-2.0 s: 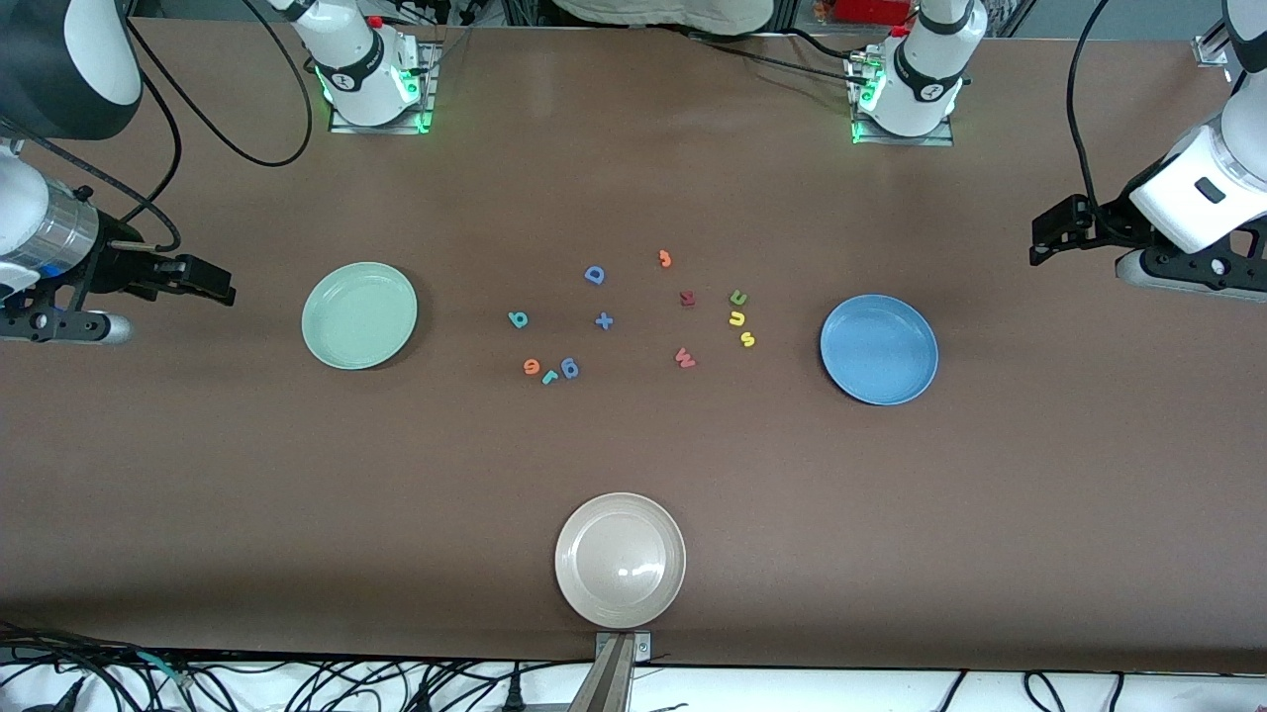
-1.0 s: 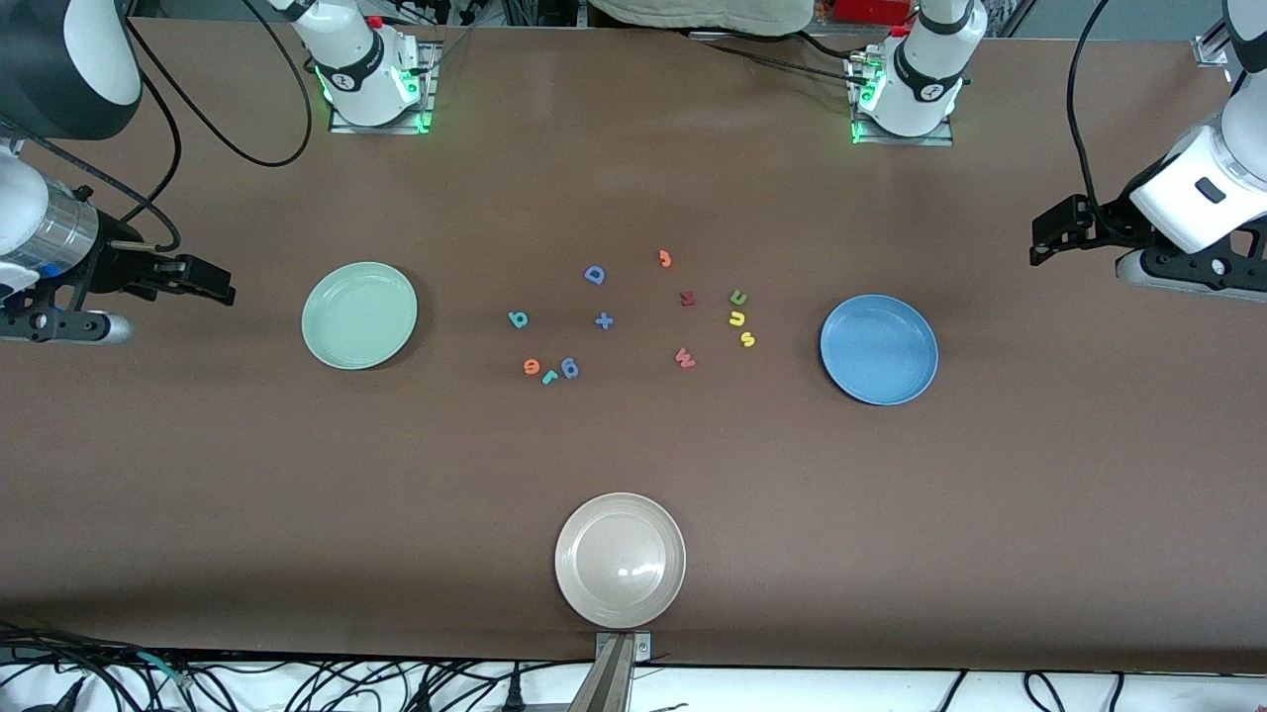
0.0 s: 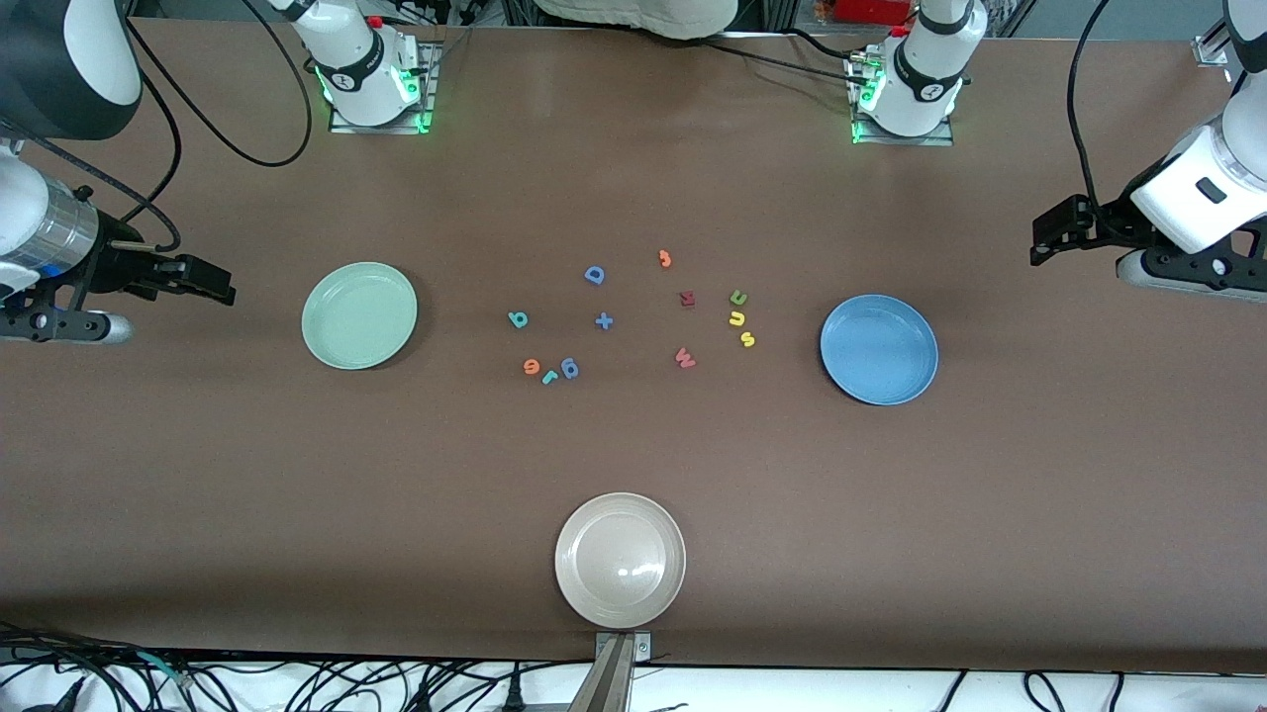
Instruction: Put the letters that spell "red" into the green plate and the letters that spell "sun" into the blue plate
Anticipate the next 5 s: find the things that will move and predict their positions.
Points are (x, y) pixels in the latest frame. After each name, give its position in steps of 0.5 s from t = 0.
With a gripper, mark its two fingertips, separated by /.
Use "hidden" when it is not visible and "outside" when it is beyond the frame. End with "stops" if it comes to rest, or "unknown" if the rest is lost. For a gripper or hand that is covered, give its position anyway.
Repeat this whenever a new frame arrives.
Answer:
robot's left gripper: (1035, 257)/(1113, 269) (1035, 257)/(1113, 269) (1035, 258)/(1114, 269) (1036, 258)/(1115, 269) (1036, 258)/(1115, 269) (1036, 258)/(1115, 269) (1036, 258)/(1115, 269) (1036, 258)/(1115, 269) (1012, 264)/(1086, 276) (889, 315)/(949, 331) (789, 317)/(847, 330)
robot's right gripper: (161, 294)/(230, 299) (161, 293)/(231, 297) (163, 290)/(232, 294) (163, 289)/(233, 293) (163, 289)/(233, 293) (163, 289)/(233, 293) (163, 289)/(233, 293) (163, 289)/(233, 293) (164, 289)/(233, 293) (164, 289)/(234, 293) (225, 296)/(292, 303)

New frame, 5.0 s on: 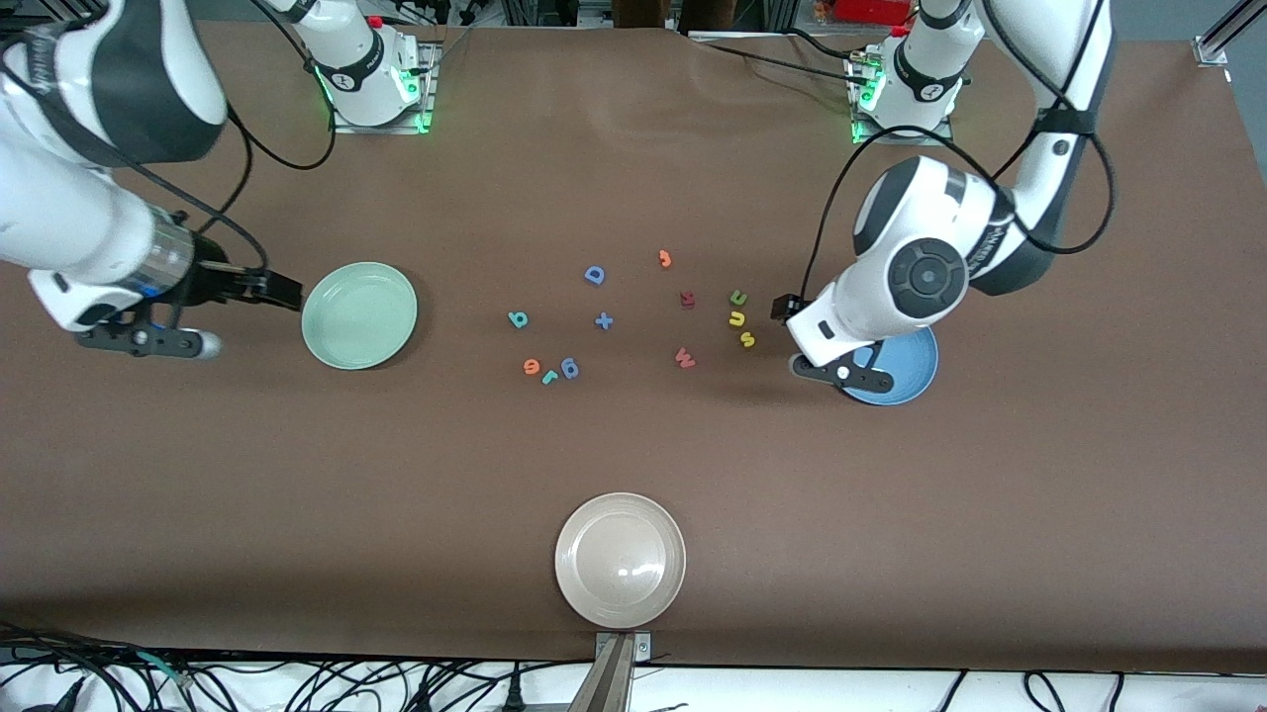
robot's left gripper: (788, 318)/(845, 330) (751, 311)/(803, 324) (727, 295)/(775, 304) (719, 290)/(763, 298) (716, 290)/(754, 298) (725, 295)/(739, 298) (774, 306)/(790, 309) (872, 332)/(888, 339) (861, 343)/(877, 350) (846, 335)/(889, 356) (815, 339)/(865, 362)
robot's right gripper: (228, 297)/(295, 304) (378, 317)/(441, 323) (445, 332)/(502, 328) (470, 323)/(519, 312) (494, 316)/(540, 300) (506, 318)/(538, 307) (503, 322)/(536, 309) (503, 322)/(535, 309) (505, 323)/(533, 312) (505, 324)/(530, 314) (509, 325)/(523, 320)

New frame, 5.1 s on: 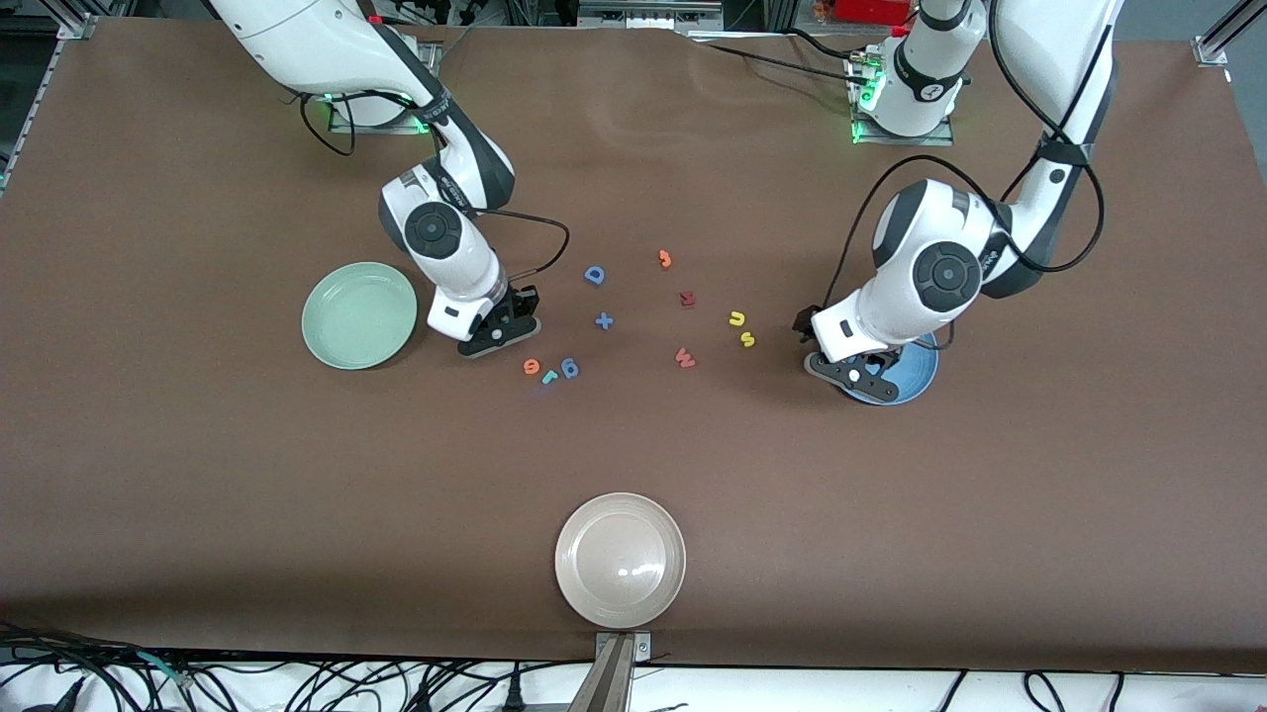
robot's left gripper: (806, 337)/(856, 359) (734, 320)/(786, 329) (724, 328)/(774, 332) (708, 310)/(756, 313) (715, 309)/(762, 315) (721, 317)/(755, 321) (732, 323)/(747, 325) (785, 333)/(801, 336) (871, 360)/(886, 367) (899, 364)/(914, 371) (897, 363)/(913, 371)
robot's right gripper: (506, 329)/(520, 323) (408, 336)/(425, 333) (318, 311)/(335, 312) (337, 298)/(352, 299) (340, 294)/(358, 296) (321, 304)/(369, 311) (361, 324)/(414, 336) (448, 333)/(498, 347) (494, 345)/(543, 356) (502, 351)/(545, 360) (507, 353)/(545, 360)

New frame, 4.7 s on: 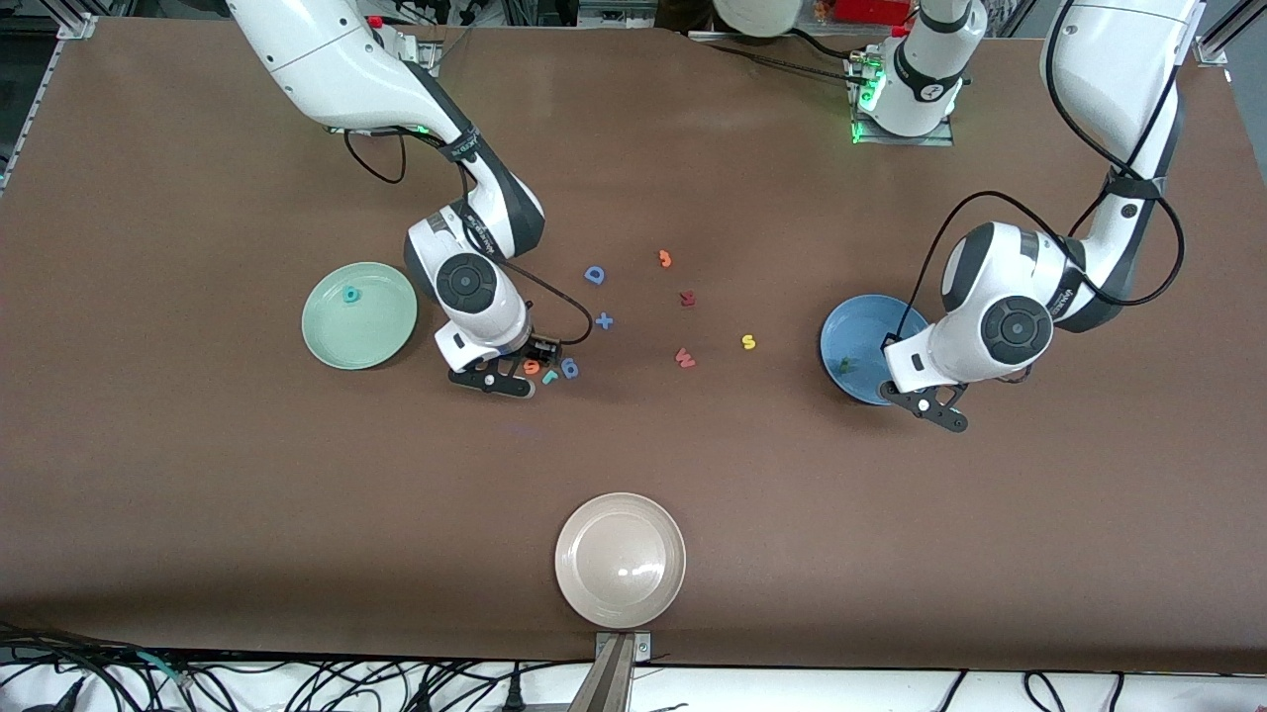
robot's left gripper: (898, 364)/(913, 371) (892, 361)/(918, 373) (879, 356)/(928, 381) (843, 355)/(893, 379) (768, 343)/(819, 354) (732, 350)/(782, 356) (729, 343)/(772, 346) (743, 345)/(755, 346) (770, 350)/(783, 351) (860, 375)/(873, 378) (883, 368)/(895, 373)
robot's right gripper: (507, 352)/(546, 360) (507, 353)/(544, 361) (508, 357)/(545, 364) (506, 359)/(543, 366) (513, 363)/(537, 367) (518, 365)/(533, 367) (500, 366)/(515, 370) (420, 345)/(437, 350) (349, 325)/(366, 329) (361, 310)/(377, 312) (368, 295)/(383, 298)

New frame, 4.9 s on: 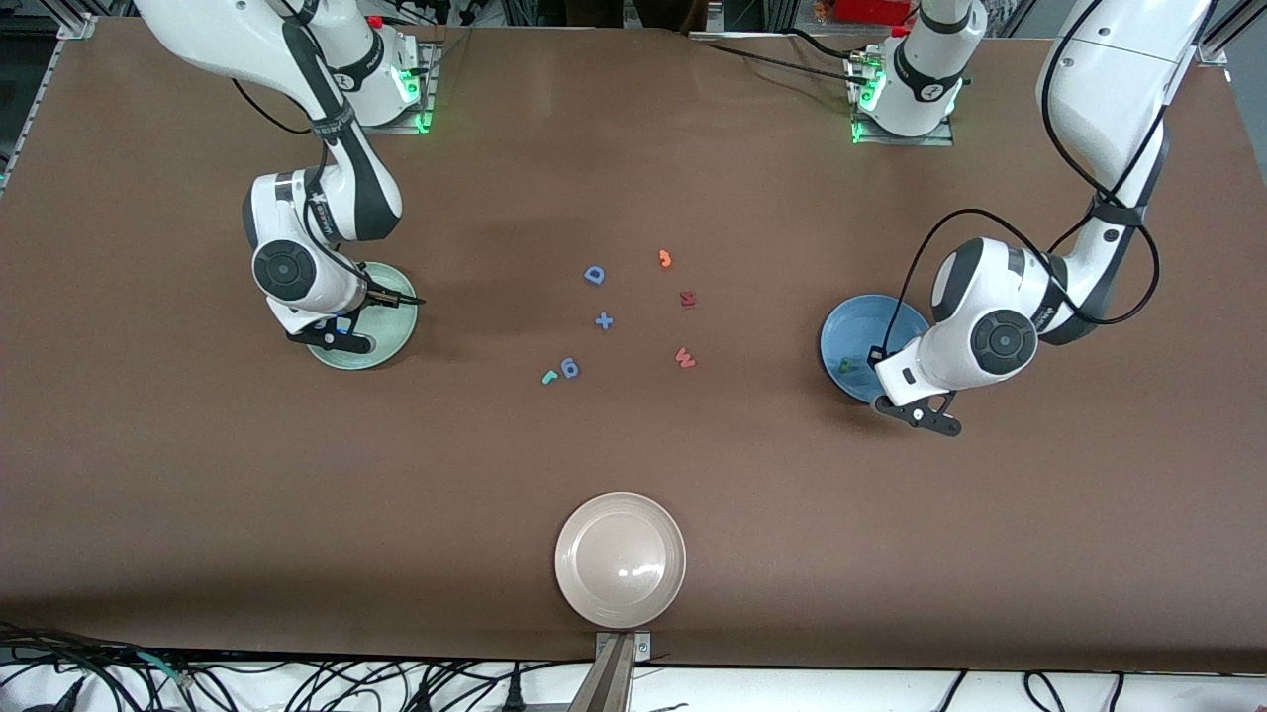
robot's left gripper: (883, 371)/(896, 375) (881, 360)/(892, 364) (884, 357)/(896, 361) (870, 353)/(897, 362) (877, 364)/(932, 384) (914, 359)/(978, 381) (972, 377)/(1043, 396) (1006, 379)/(1081, 395) (1009, 372)/(1084, 388) (1033, 360)/(1108, 375) (1015, 336)/(1095, 350)
robot's right gripper: (367, 296)/(382, 299) (360, 293)/(396, 300) (383, 313)/(432, 327) (438, 332)/(483, 357) (502, 354)/(542, 384) (522, 350)/(561, 377) (523, 351)/(559, 376) (526, 353)/(559, 376) (534, 359)/(561, 377) (546, 368)/(553, 373) (530, 371)/(537, 376)

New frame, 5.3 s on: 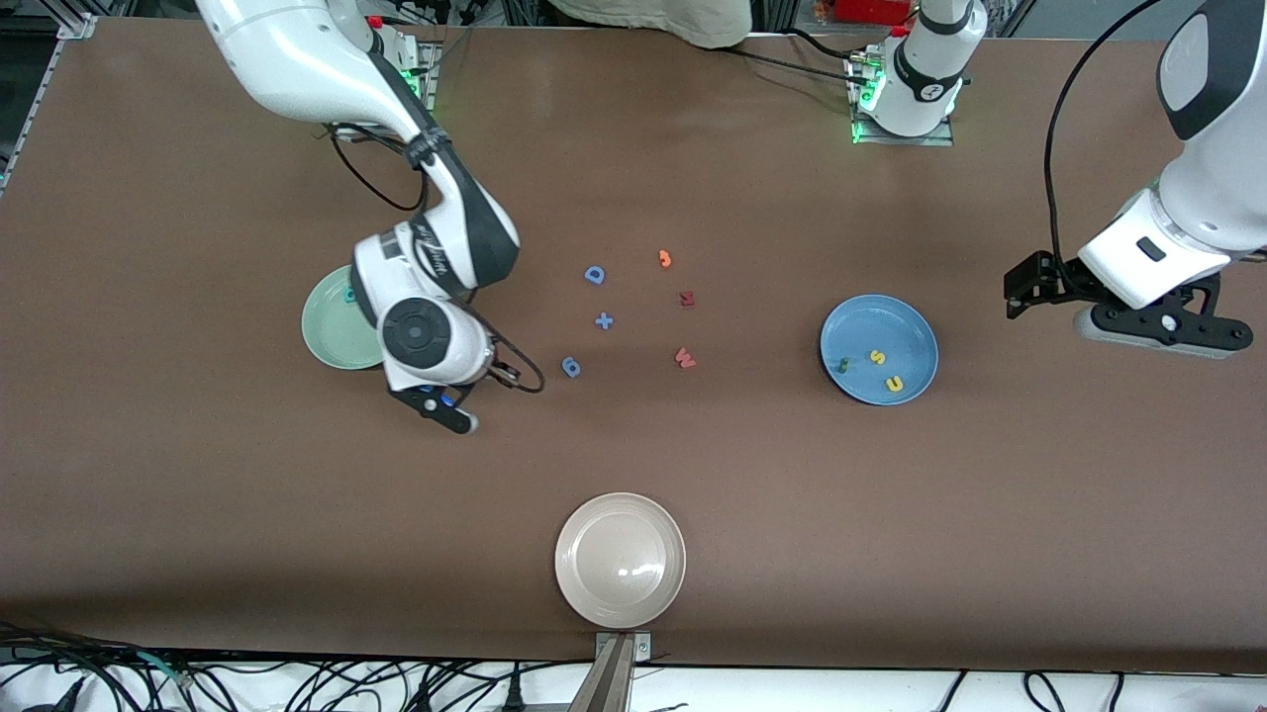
robot's left gripper: (1011, 310)/(1091, 323) (982, 293)/(1059, 310) (989, 280)/(1067, 295) (998, 240)/(1076, 253) (1006, 207)/(1085, 221) (1008, 240)/(1086, 256) (1014, 259)/(1094, 275) (1011, 258)/(1091, 275) stops
robot's right gripper: (483, 360)/(492, 365) (365, 339)/(375, 341) (337, 339)/(346, 341) (351, 332)/(360, 334) (343, 330)/(372, 335) (294, 322)/(350, 330) (217, 299)/(281, 310) (138, 257)/(205, 271) (92, 233)/(162, 247) (116, 226)/(187, 237) (111, 222)/(183, 232)

